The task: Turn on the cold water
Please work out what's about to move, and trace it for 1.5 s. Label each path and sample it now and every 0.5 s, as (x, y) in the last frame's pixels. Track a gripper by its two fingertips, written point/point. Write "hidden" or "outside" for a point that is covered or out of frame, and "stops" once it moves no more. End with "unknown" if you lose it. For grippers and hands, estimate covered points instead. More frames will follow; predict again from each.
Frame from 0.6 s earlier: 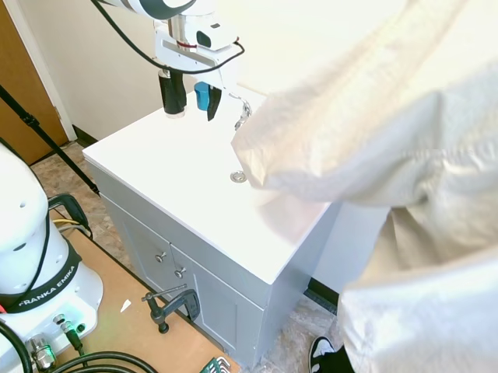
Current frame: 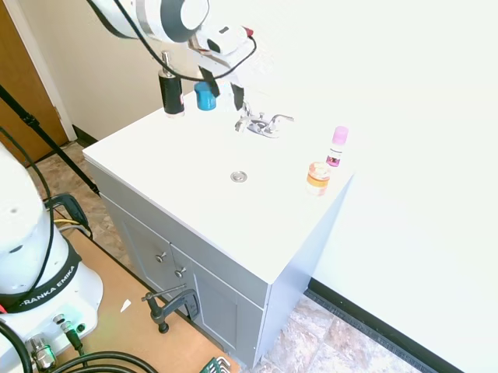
gripper: (241, 100)/(221, 88) (293, 100)/(274, 91) (308, 112)/(289, 104) (301, 123)/(283, 114)

